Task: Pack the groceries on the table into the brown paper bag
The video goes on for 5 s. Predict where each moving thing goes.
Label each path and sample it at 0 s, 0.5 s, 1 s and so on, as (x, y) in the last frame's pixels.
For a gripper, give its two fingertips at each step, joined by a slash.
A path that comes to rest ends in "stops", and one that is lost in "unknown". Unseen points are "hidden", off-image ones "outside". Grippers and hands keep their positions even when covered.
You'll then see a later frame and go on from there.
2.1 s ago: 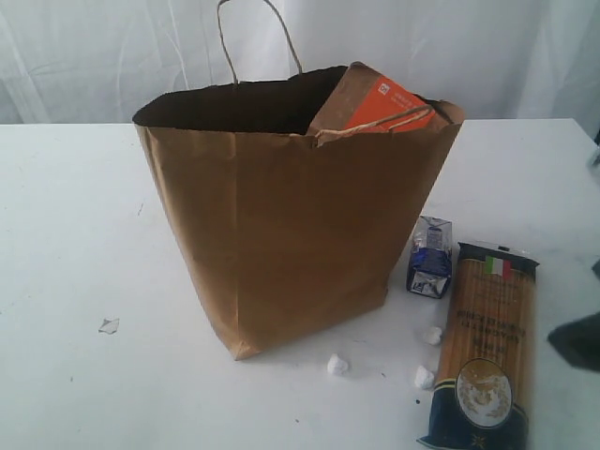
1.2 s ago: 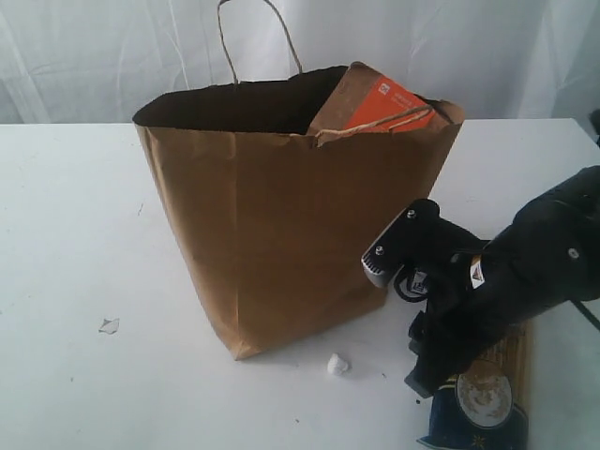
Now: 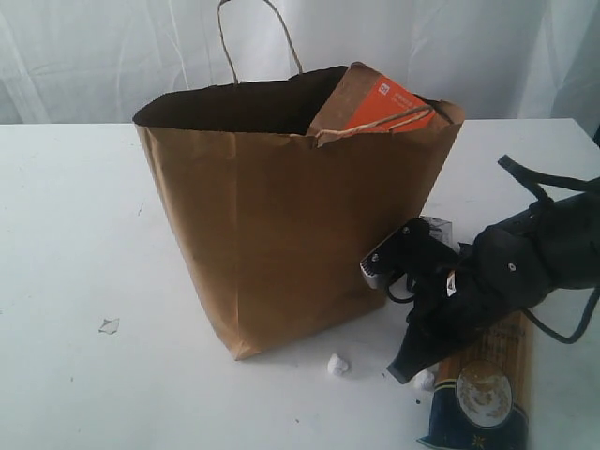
small white lump: hidden hidden hidden (493, 223) (529, 54) hidden hidden hidden hidden hidden hidden
robot's right gripper: (422, 347)/(427, 341) (426, 325)/(428, 322) (442, 264)/(444, 262) (486, 202)/(489, 200) outside (346, 39)/(349, 37) (292, 66)/(336, 45) (368, 23)/outside (566, 192)/outside (459, 402)/(483, 346) (394, 407)/(418, 366)

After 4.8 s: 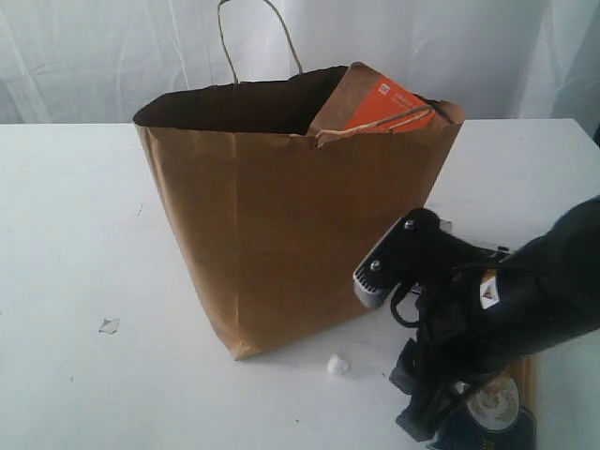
small white lump: hidden hidden hidden hidden (442, 283) (433, 140) (379, 45) hidden hidden hidden hidden
robot's right gripper: (399, 386)/(424, 342) (401, 417)/(422, 374) (411, 399)/(433, 361) (415, 382)/(419, 375) (440, 294)/(445, 289) (426, 150)/(432, 145) (374, 49)/(381, 43) (300, 78)/(305, 73) (270, 122)/(274, 118) (268, 107)/(280, 102) (257, 86)/(305, 67)

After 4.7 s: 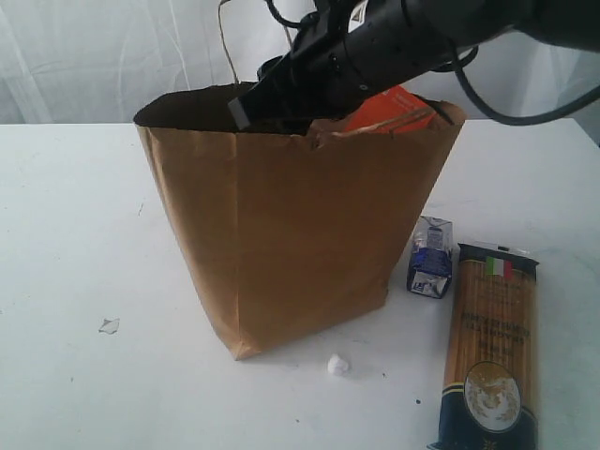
robot's right gripper: (254, 116)/(294, 98) (291, 31)/(342, 8) (451, 1)/outside (579, 189)/(579, 189) (534, 390)/(534, 390) (445, 396)/(463, 373) (357, 402)/(394, 375) (320, 379)/(356, 356) (318, 387)/(351, 364) (329, 383)/(342, 374) (332, 372)/(338, 367)

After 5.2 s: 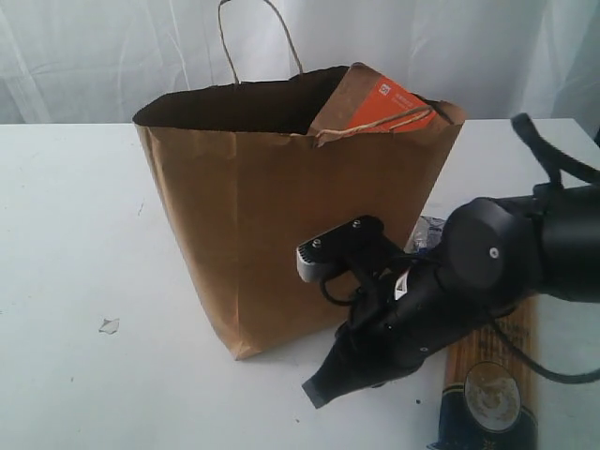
small white lump: hidden (378, 392) (390, 253) (348, 40) (277, 84) (288, 121) hidden hidden hidden hidden hidden
robot's right gripper: (339, 371)/(345, 365) (380, 408)/(386, 402) (392, 290)/(400, 283) (340, 45)/(350, 39) (287, 99)/(294, 95) (293, 121)/(302, 116) (280, 113)/(324, 90) outside outside outside (479, 263)/(557, 276)

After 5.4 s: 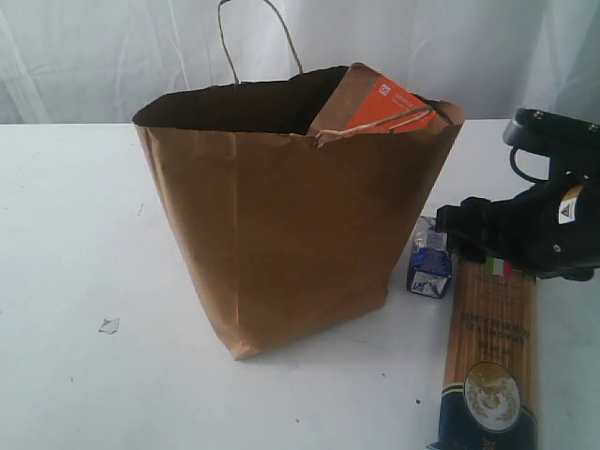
blue and white carton: (430, 257) (430, 257) (430, 257) (430, 257) (429, 257) (427, 262) (429, 294) (401, 333) (384, 368) (393, 403) (383, 420)
brown paper bag: (292, 206) (292, 206) (292, 206) (289, 206) (285, 205) stops
robot's right gripper: (451, 245)/(518, 256) (454, 250)/(515, 256) (434, 239)/(491, 239) (416, 253)/(470, 252) (397, 253)/(449, 251) (405, 271)/(441, 269) (412, 307)/(451, 302) (379, 354)/(420, 343) (354, 384)/(395, 370) (377, 430)/(420, 415) outside/(410, 434)

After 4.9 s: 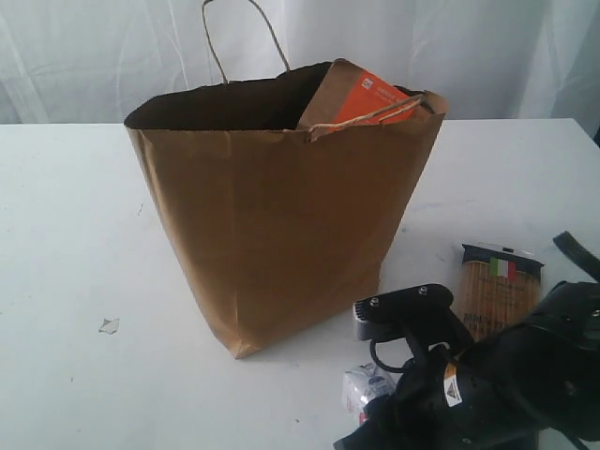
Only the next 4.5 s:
blue and white carton: (384, 419) (379, 423) (379, 407) (413, 283) (461, 97) (420, 81) (378, 65) (347, 83) (312, 101) (290, 111)
robot's right gripper: (368, 448)/(412, 430) outside/(406, 438) (359, 448)/(401, 424) (392, 333)/(439, 304) (474, 14)/outside (430, 60)/outside (388, 98)/(396, 41) (364, 115)/(364, 63) (329, 139)/(325, 88) (306, 145)/(302, 95)

